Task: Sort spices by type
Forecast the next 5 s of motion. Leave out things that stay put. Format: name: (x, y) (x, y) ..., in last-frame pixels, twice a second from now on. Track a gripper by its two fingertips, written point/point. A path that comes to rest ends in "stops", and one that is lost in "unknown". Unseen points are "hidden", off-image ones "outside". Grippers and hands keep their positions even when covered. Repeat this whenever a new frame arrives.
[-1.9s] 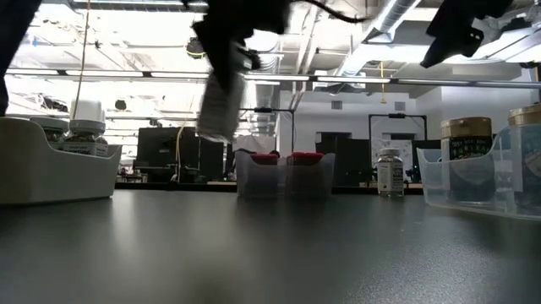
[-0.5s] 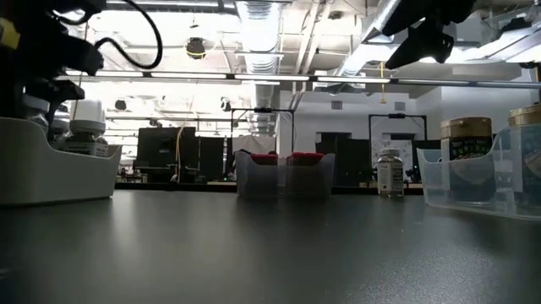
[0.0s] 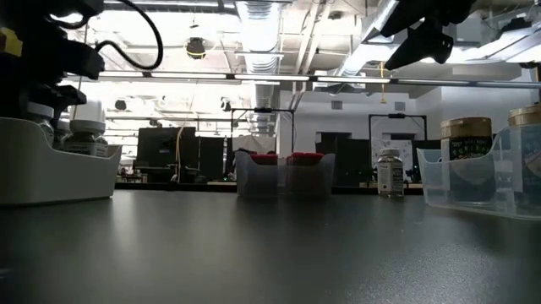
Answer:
white-lidded spice jar: (33, 144) (26, 141) (19, 142) (15, 148) (12, 151) (11, 152) (10, 153) stops
robot's left gripper: (44, 149)/(19, 145) (49, 138)/(24, 135) (36, 149)/(8, 146) (30, 151)/(1, 148) (27, 152)/outside (28, 153)/outside (27, 153)/outside (24, 154)/outside (25, 154)/outside (24, 143)/outside (15, 140)/outside
robot's right gripper: (383, 36)/(387, 69) (380, 31)/(384, 66) (375, 24)/(380, 61) stops

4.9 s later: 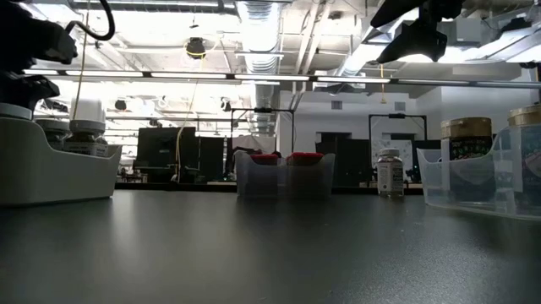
robot's left gripper: (19, 140)/outside (12, 141)/outside (14, 141)/outside (8, 141)/outside (11, 141)/outside (9, 141)/outside (10, 142)/outside (13, 142)/outside (12, 121)/outside (9, 119)/outside (19, 82)/outside

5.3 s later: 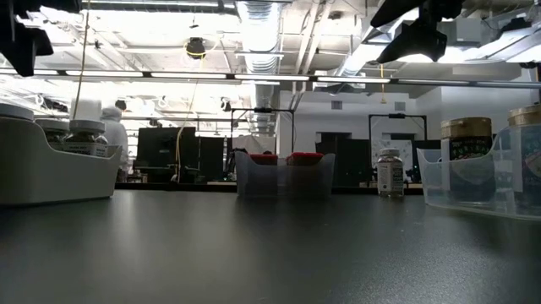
robot's left gripper: (24, 74)/(2, 44) (4, 71)/outside outside outside outside outside outside outside outside outside outside
robot's right gripper: (373, 26)/(379, 62) (371, 26)/(380, 63) (380, 38)/(388, 72) (384, 42)/(392, 75) (388, 31)/(402, 71) (387, 13)/(402, 59) (387, 14)/(403, 59) (387, 14)/(402, 59) (375, 44)/(394, 84) (369, 35)/(387, 78) (370, 31)/(388, 76)

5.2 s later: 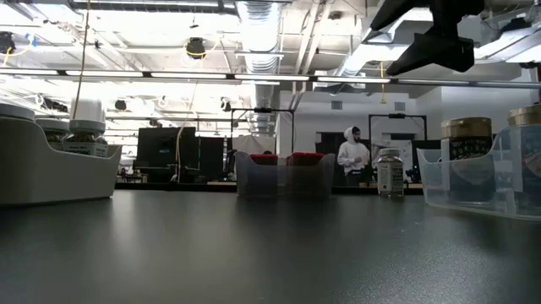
gold-lidded spice jar: hidden (49, 135) (197, 130) (260, 142) (293, 160) (304, 160) (319, 159) (301, 160) (305, 160) (303, 160) (285, 161)
robot's left gripper: outside (4, 111)/outside (191, 129)/(215, 112) (247, 126)/(283, 118) (275, 151)/(315, 144) (279, 150)/(321, 142) (297, 149)/(339, 137) (284, 150)/(326, 140) (284, 150)/(324, 141) (273, 151)/(312, 144) (254, 150)/(291, 148)
robot's right gripper: (374, 28)/(390, 74) outside/(422, 30) outside/(455, 42) (471, 7)/(460, 48) (471, 7)/(460, 48) (472, 8)/(460, 48) (473, 8)/(460, 48) (475, 13)/(462, 51) stops

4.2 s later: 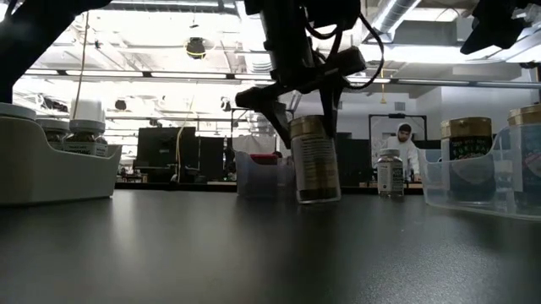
gold-lidded spice jar: (314, 160) (296, 161) (277, 162) (272, 162) stops
robot's left gripper: (295, 149)/(333, 138) (252, 150)/(290, 148) (254, 150)/(291, 149) (249, 149)/(298, 147) (249, 94)/(288, 88) (274, 61)/(288, 46) (216, 70)/(208, 50) (146, 77)/(126, 48) (136, 84)/(114, 57) stops
robot's right gripper: (477, 16)/(464, 54) (477, 17)/(463, 53) (476, 17)/(462, 53) (476, 17)/(462, 53) (472, 18)/(460, 54) (415, 32)/(418, 64) (334, 12)/(351, 48) (275, 56)/(309, 73) (248, 87)/(284, 99) (246, 85)/(291, 100) (250, 103)/(296, 115)

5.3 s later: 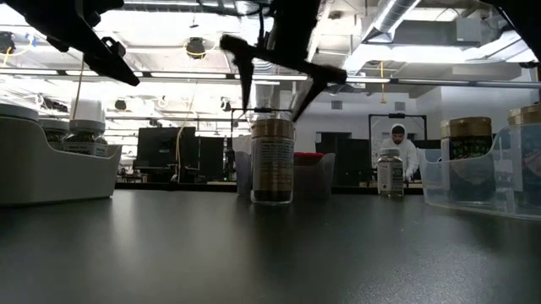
gold-lidded spice jar: (272, 162) (274, 162) (276, 162) (278, 161) (291, 147) (276, 141) (304, 137) (344, 143) (339, 145) (341, 159) (343, 159)
robot's left gripper: (138, 82)/(112, 60) (137, 84)/(110, 63) (132, 90)/(104, 71) (132, 90)/(104, 71) (132, 89)/(104, 71) (129, 92)/(108, 67) (129, 93)/(109, 69) stops
robot's right gripper: (251, 112)/(297, 124) (252, 131)/(300, 140) (256, 146)/(304, 152) (260, 145)/(300, 150) (274, 130)/(301, 133) (271, 121)/(271, 125) (323, 106)/(308, 117) (361, 122)/(325, 131) (350, 118)/(317, 129) (350, 116)/(315, 127) (356, 117)/(319, 132)

